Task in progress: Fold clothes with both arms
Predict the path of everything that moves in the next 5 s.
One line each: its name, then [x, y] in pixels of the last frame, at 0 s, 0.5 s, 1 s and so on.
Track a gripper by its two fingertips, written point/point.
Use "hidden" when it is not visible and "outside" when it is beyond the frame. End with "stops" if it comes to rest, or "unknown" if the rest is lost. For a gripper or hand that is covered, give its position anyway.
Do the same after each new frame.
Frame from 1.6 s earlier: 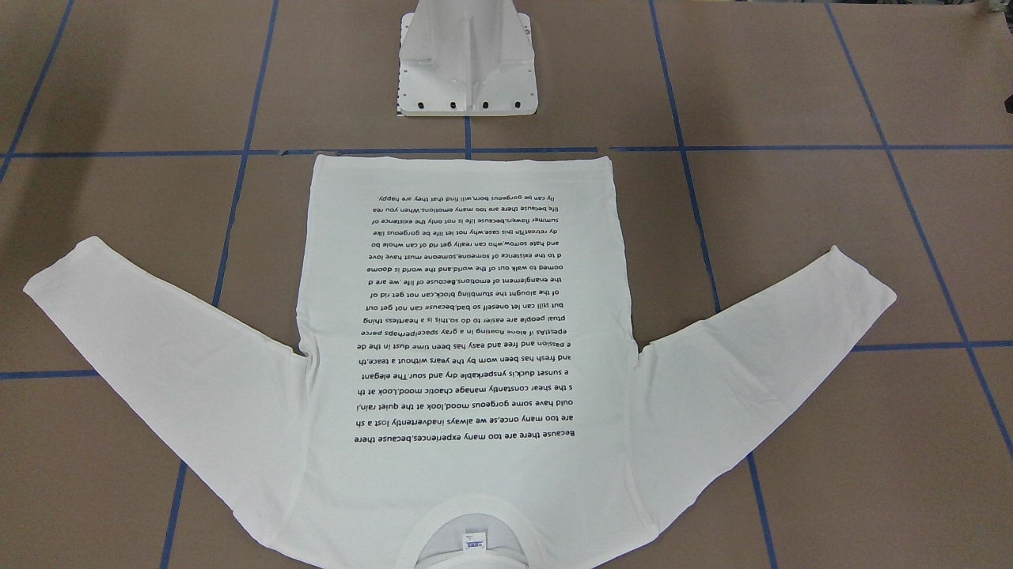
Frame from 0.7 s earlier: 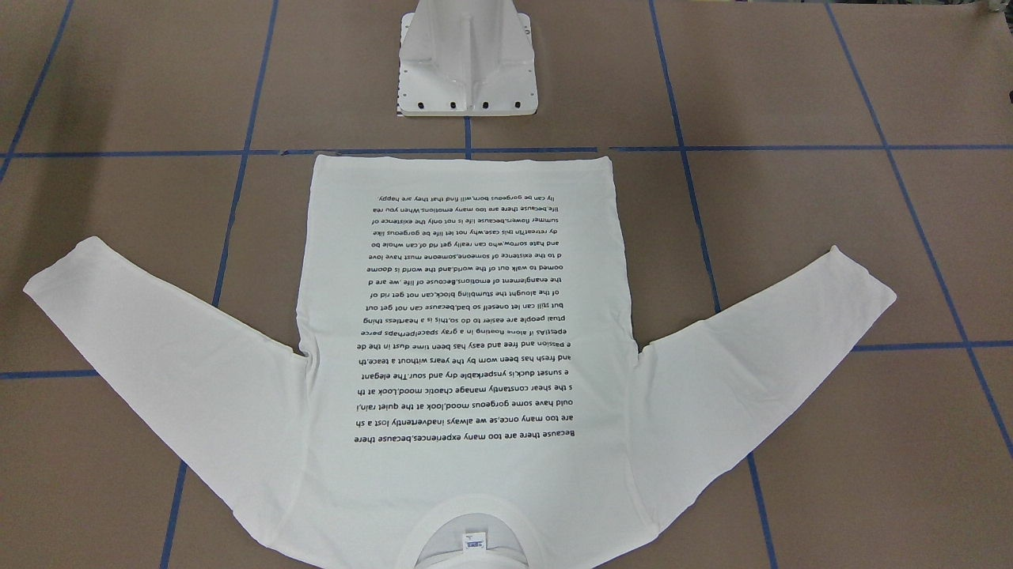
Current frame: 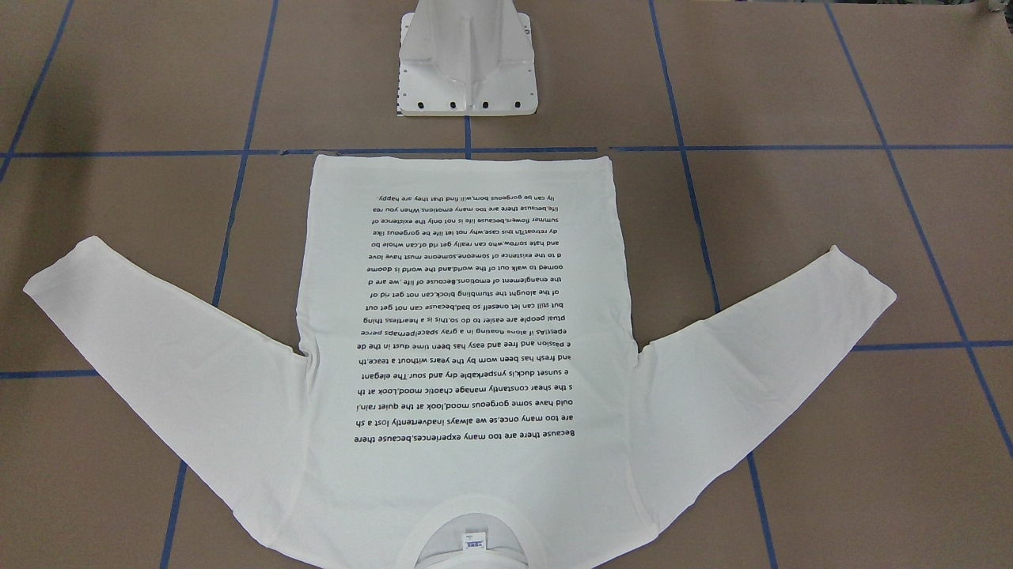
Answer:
white long-sleeve shirt with black text: [464, 379] [464, 379] [464, 379] [464, 379] [464, 379] [464, 379] [464, 379] [465, 379] [468, 380] [491, 382] [508, 380]
robot's right gripper: outside outside [49, 282]/[6, 286] [53, 283]/[14, 286] [53, 284]/[17, 287] [55, 285]/[29, 287] [41, 286]/[40, 286] [35, 282]/[34, 282] [78, 284]/[76, 284] [250, 308]/[248, 308] [486, 344]/[484, 344]

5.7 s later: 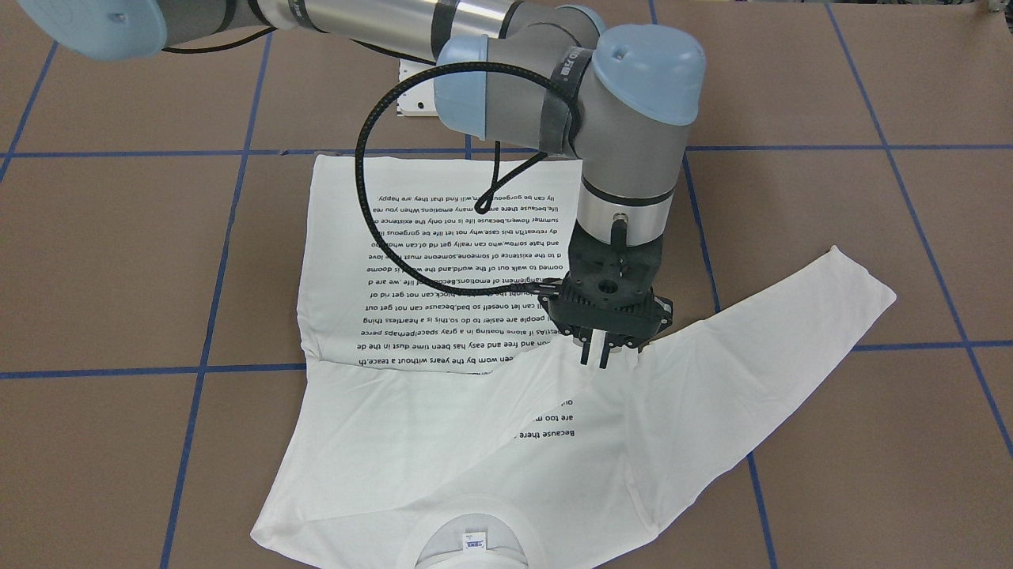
robot's left gripper: outside outside outside outside/[946, 189] [946, 254]/[886, 227] [892, 265]/[840, 239] [864, 263]/[815, 237] [855, 264]/[814, 243] [841, 261]/[823, 252] [827, 255]/[827, 255] [830, 283]/[829, 283]
robot's right gripper: [598, 363]/[590, 361] [648, 369]/[577, 353] [558, 387]/[470, 369] [319, 378]/[229, 377] [55, 334]/outside outside outside stops

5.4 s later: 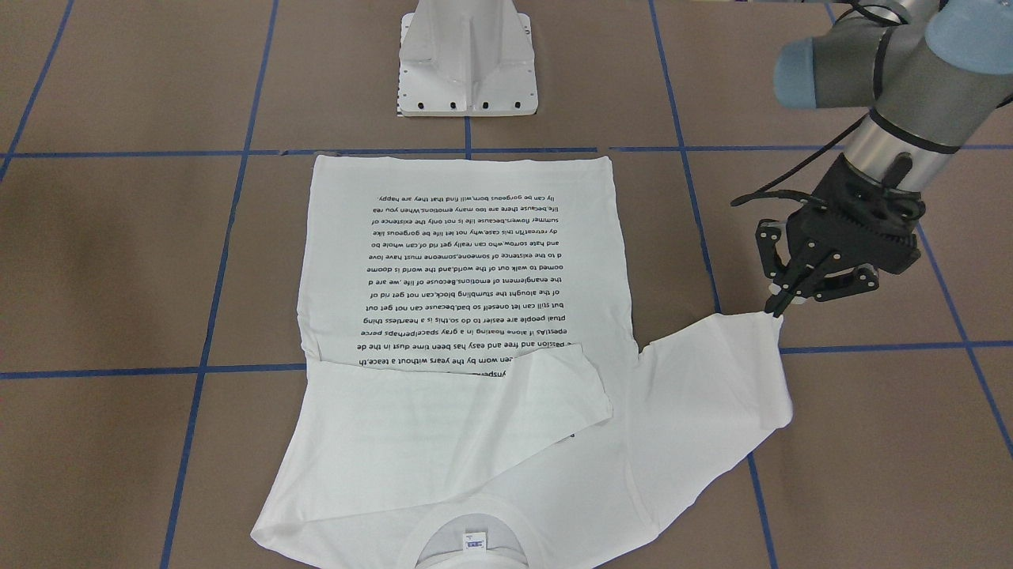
white long-sleeve shirt with black text: [497, 382] [484, 379] [471, 375] stops
robot's left gripper: [770, 311]/[769, 310] [576, 308]/[575, 307] [413, 319]/[412, 319] [380, 297]/[348, 282] [406, 290]/[351, 256] [512, 310]/[457, 269] [607, 324]/[551, 276] [609, 295]/[552, 244] [613, 277]/[557, 226] stops
robot's right gripper: outside outside outside outside outside [115, 289]/[34, 304] [253, 315]/[180, 325] [364, 333]/[301, 337] [414, 369]/[364, 371] [424, 397]/[400, 396] [435, 391]/[408, 390]

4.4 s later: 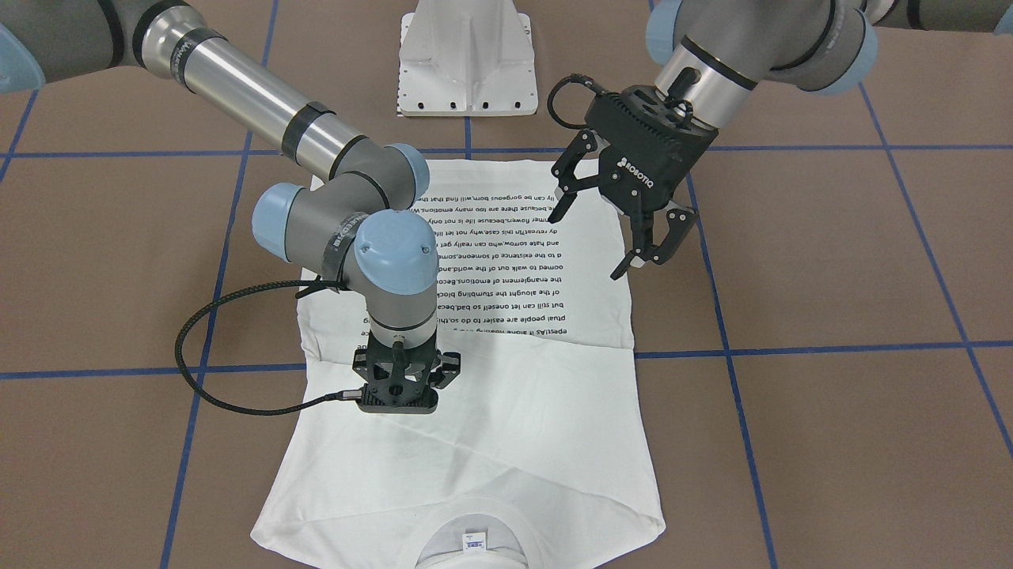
robot's left gripper: [613, 275]/[556, 224] [613, 275]/[556, 224] [613, 276]/[557, 224] [613, 276]/[557, 225] [613, 279]/[557, 227] [614, 281]/[558, 230] [632, 286]/[575, 238] [671, 257]/[612, 223] [644, 195]/[592, 175] [625, 160]/[583, 155] [618, 150]/[581, 146]
robot's right gripper: [422, 395]/[398, 394] [433, 393]/[407, 392] [435, 388]/[412, 387] [417, 385]/[417, 385] [368, 381]/[368, 381] [301, 388]/[287, 388] [318, 379]/[259, 380] [311, 262]/[248, 265] [326, 150]/[271, 153] [328, 125]/[276, 125] [329, 124]/[276, 125]

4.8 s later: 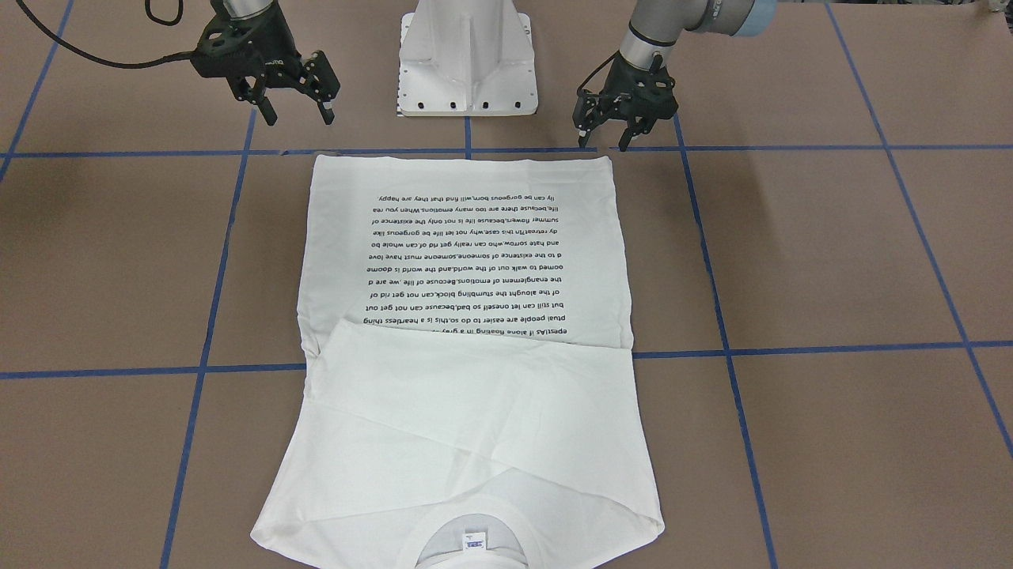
robot's left gripper: [621, 150]/[580, 147] [615, 152]/[583, 148] [614, 157]/[584, 151] [614, 162]/[585, 157] [611, 168]/[585, 163] [601, 168]/[592, 166] [586, 152]/[585, 152] [572, 127]/[571, 126] stops
robot's right gripper: [329, 124]/[276, 125] [329, 124]/[276, 125] [329, 125]/[276, 126] [329, 125]/[277, 126] [329, 126]/[277, 127] [329, 126]/[276, 127] [323, 130]/[272, 132] [320, 149]/[272, 153] [325, 162]/[292, 164] [325, 162]/[297, 164] [330, 160]/[305, 162]

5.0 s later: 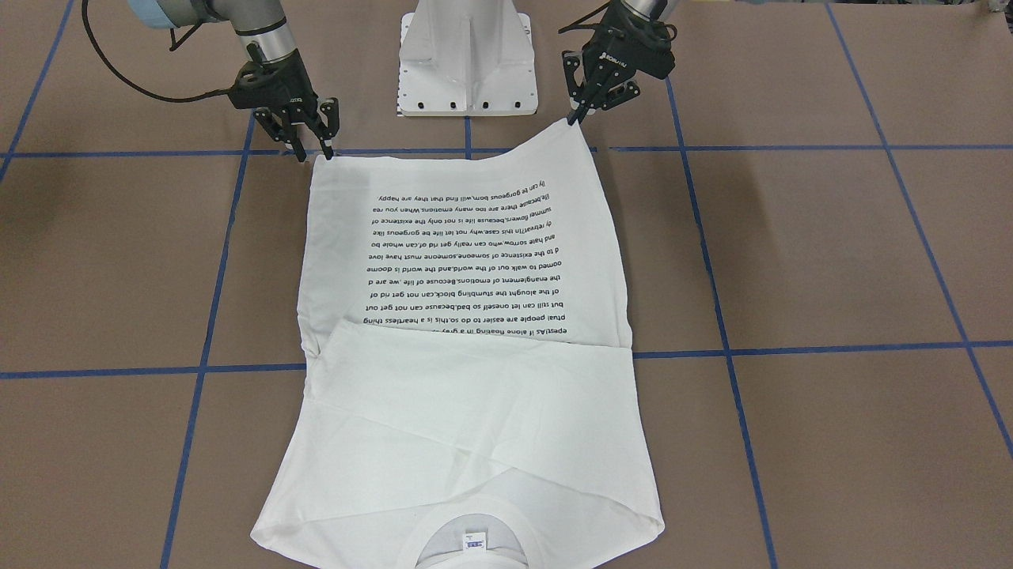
white long-sleeve shirt with black text: [462, 370] [462, 370] [462, 368] [458, 358] [450, 340] [442, 322] [442, 355] [445, 390] stops
robot's left gripper: [572, 126]/[570, 125] [572, 126]/[570, 126] [572, 126]/[571, 126] [574, 114]/[572, 113] [587, 64]/[585, 63] [584, 140]/[582, 140] [609, 252]/[607, 252] [613, 353]/[611, 353] [623, 411]/[621, 411] [639, 431]/[636, 431] [665, 403]/[618, 391]
robot's right gripper: [330, 160]/[304, 162] [332, 162]/[311, 164] [326, 164]/[322, 164] [310, 120]/[309, 120] [282, 52]/[281, 52] [258, 83]/[256, 83] [227, 200]/[225, 199] [249, 339]/[247, 339] [264, 411]/[262, 411] [247, 434]/[245, 433] [275, 437]/[225, 429]

